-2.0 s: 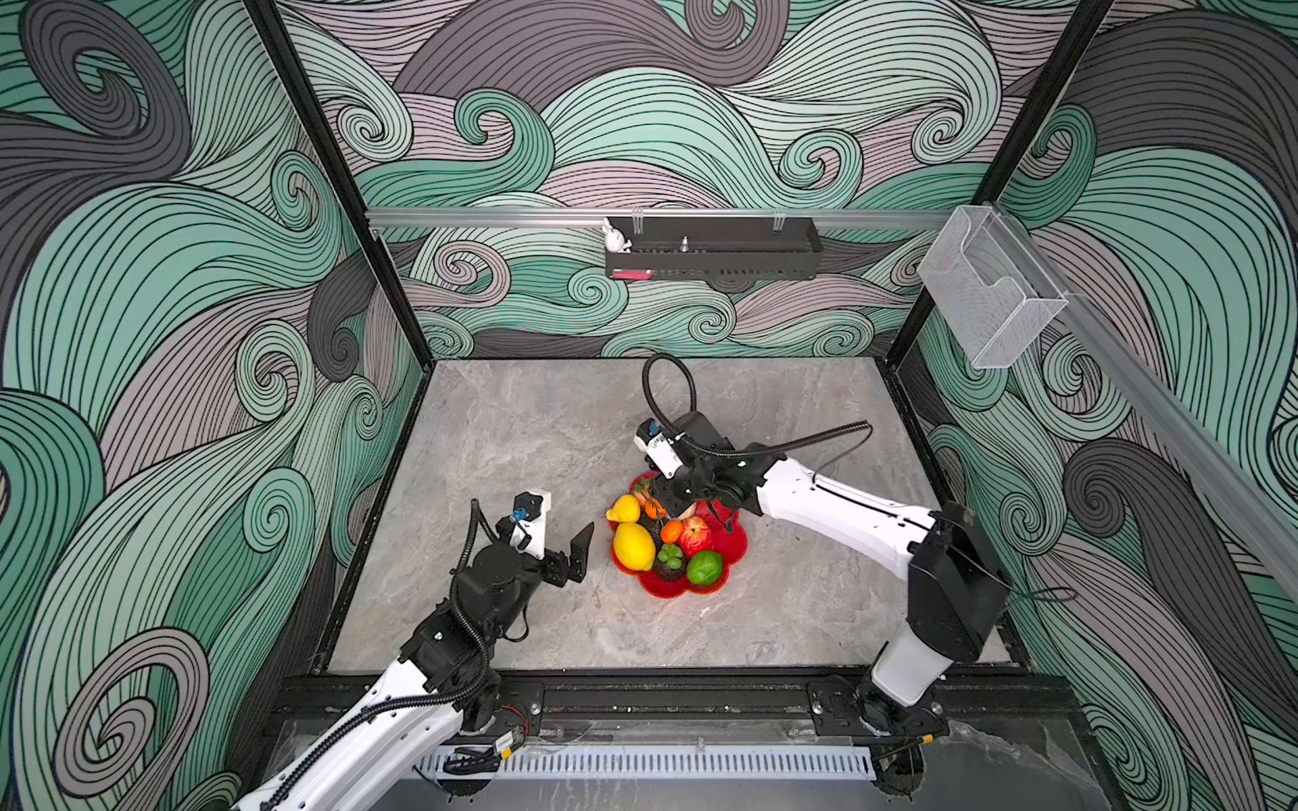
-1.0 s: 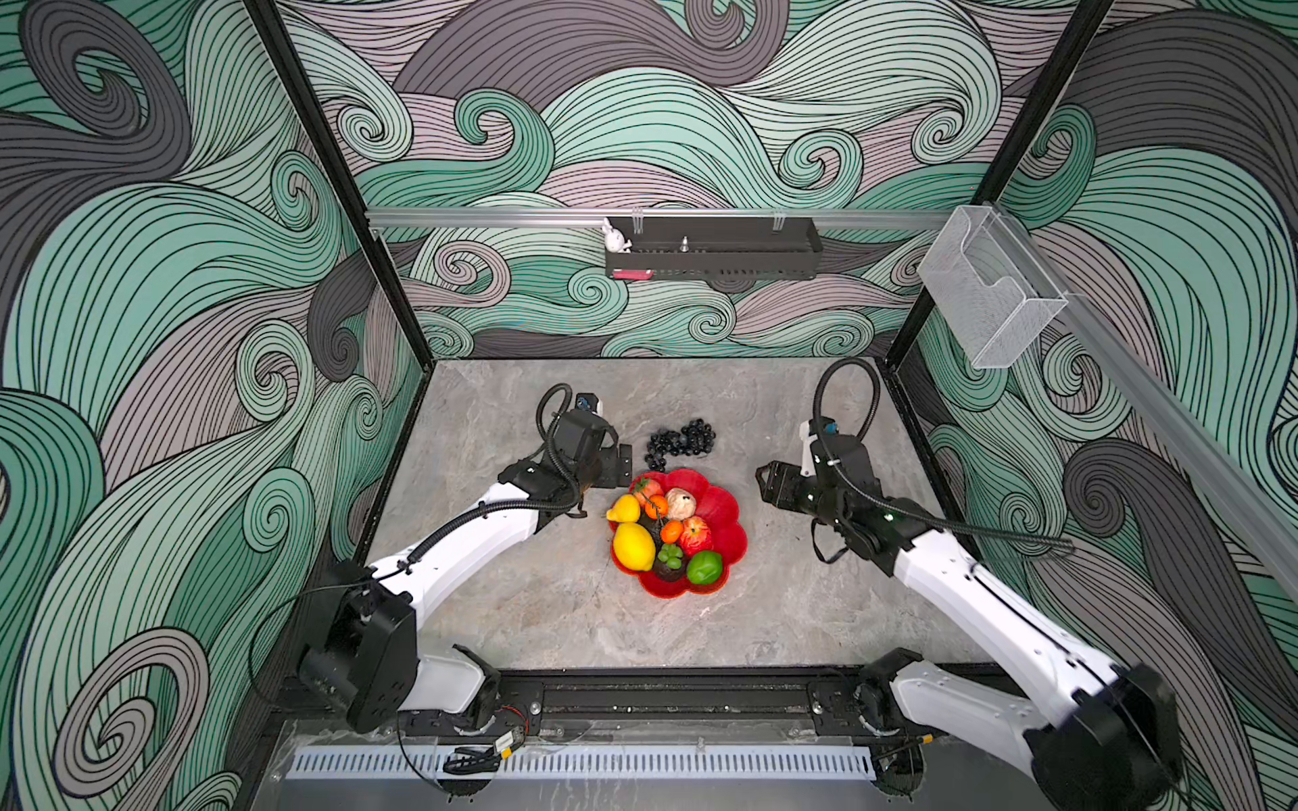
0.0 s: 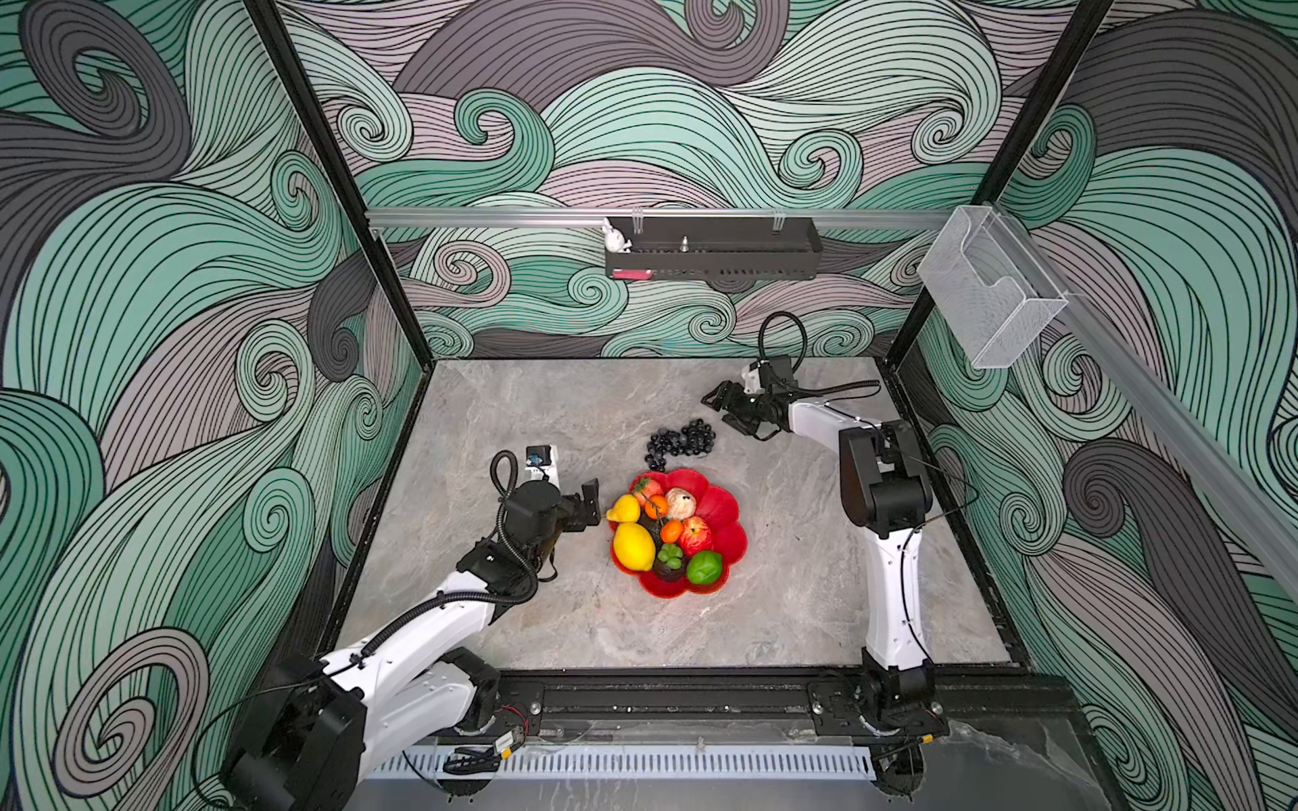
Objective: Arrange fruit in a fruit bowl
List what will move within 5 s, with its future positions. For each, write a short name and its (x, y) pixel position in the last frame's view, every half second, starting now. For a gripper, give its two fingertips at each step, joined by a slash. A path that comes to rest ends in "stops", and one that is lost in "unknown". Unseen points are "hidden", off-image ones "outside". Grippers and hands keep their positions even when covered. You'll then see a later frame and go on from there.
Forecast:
bunch of dark grapes: (681, 440) (679, 443) (677, 446) (675, 448) (675, 448) (672, 449) (660, 450) (653, 450) (651, 450) (651, 450) (662, 447)
robot's right gripper: (703, 399)/(723, 416) (687, 416)/(706, 433) (691, 421)/(703, 432) (715, 424)/(726, 435) (718, 437)/(724, 446) (706, 437)/(711, 445) (687, 438)/(694, 448) (675, 433)/(680, 440) (675, 438)/(676, 440) (674, 430)/(675, 431) (671, 428)/(672, 429)

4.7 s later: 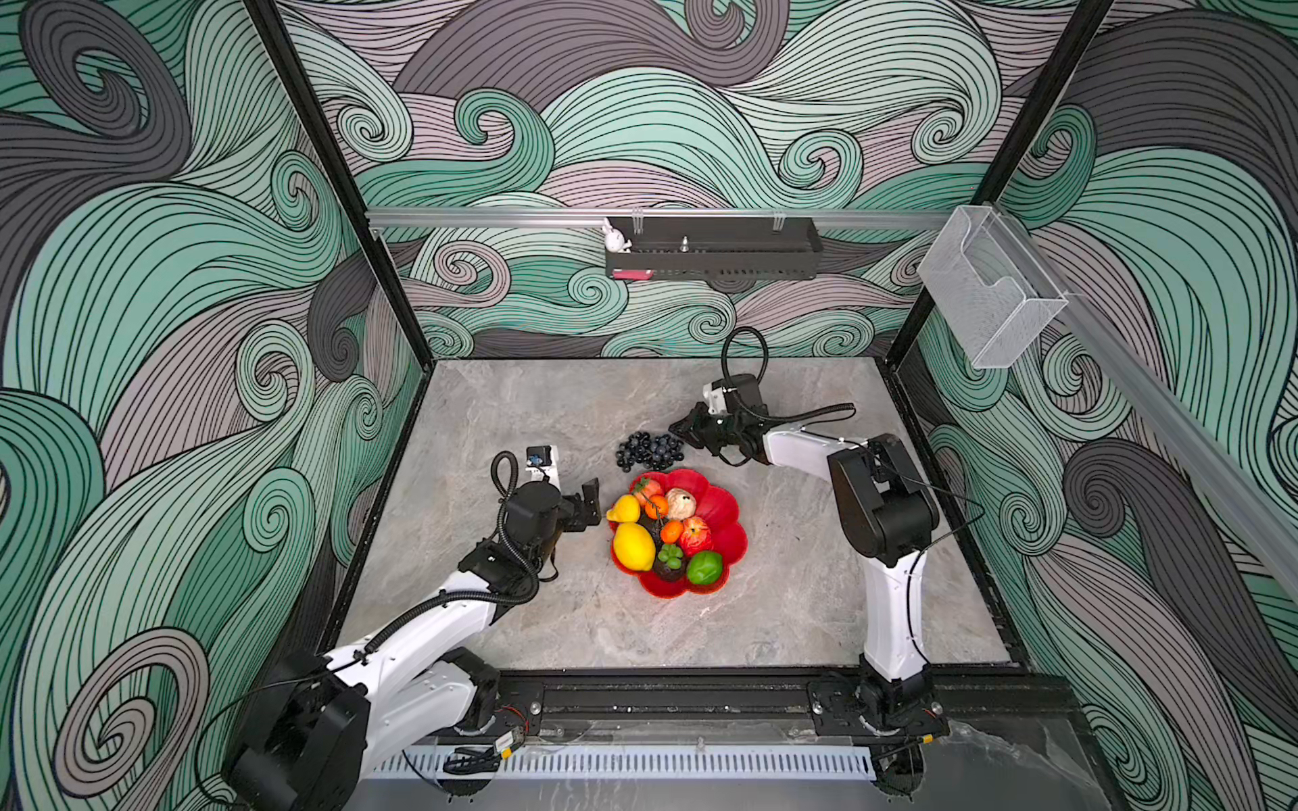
bunch of dark grapes: (651, 450) (668, 446) (699, 438) (735, 444) (756, 502) (756, 532) (746, 526) (733, 520) (720, 511) (709, 502) (705, 499)
robot's left gripper: (548, 484)/(596, 481) (548, 483)/(596, 481) (541, 485)/(590, 483) (531, 489)/(583, 491) (519, 495)/(573, 498) (517, 500)/(570, 502) stops
robot's right gripper: (670, 427)/(671, 428) (675, 423)/(676, 424) (692, 391)/(694, 391) (736, 389)/(738, 389) (759, 468)/(760, 468) (753, 493)/(754, 493) (741, 483)/(742, 483) (729, 482)/(730, 482) (709, 466)/(711, 466) (686, 456)/(687, 456) (673, 451)/(675, 451)

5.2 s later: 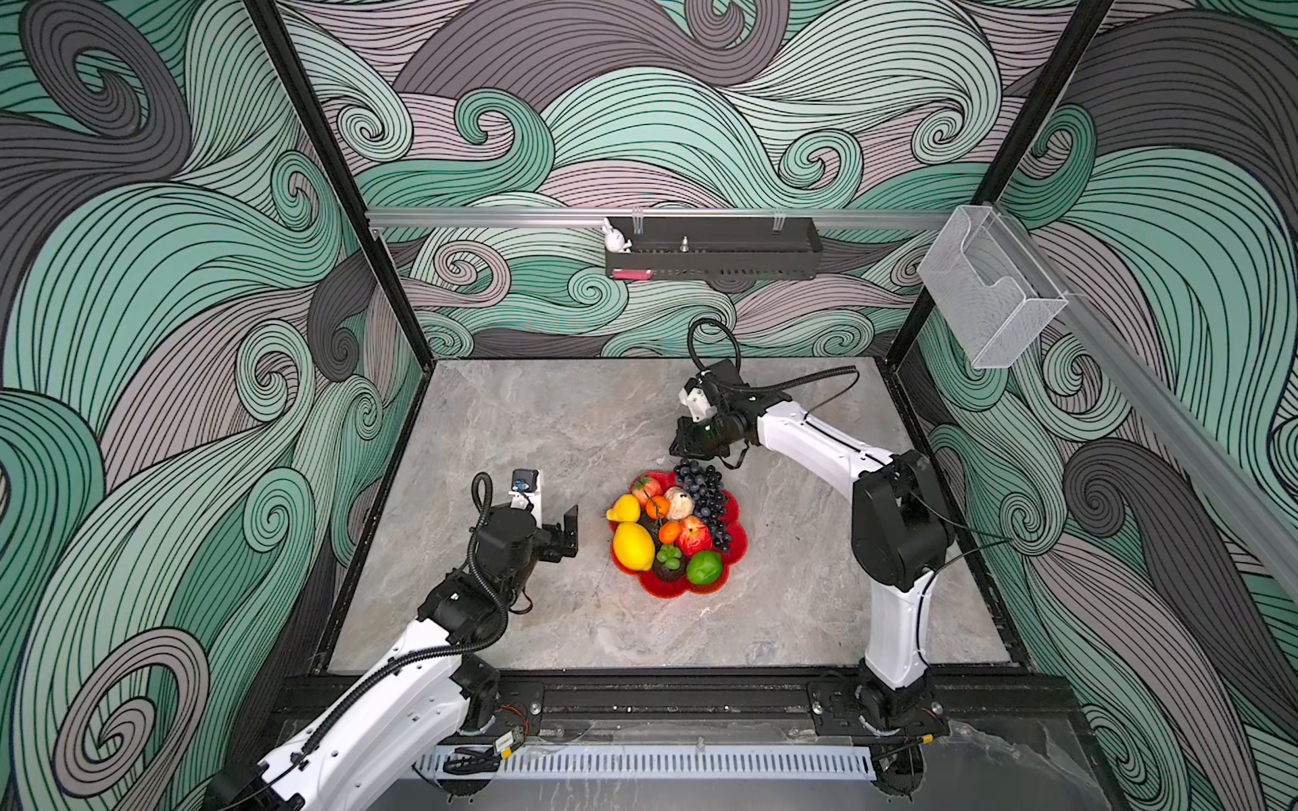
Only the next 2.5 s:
robot's left gripper: (523, 503)/(575, 508) (522, 503)/(575, 508) (466, 496)/(523, 478) (437, 486)/(493, 468) (439, 490)/(491, 474) (468, 469)/(515, 462)
robot's right gripper: (670, 451)/(677, 452) (678, 433)/(697, 434) (767, 399)/(810, 398) (806, 473)/(859, 472) stops

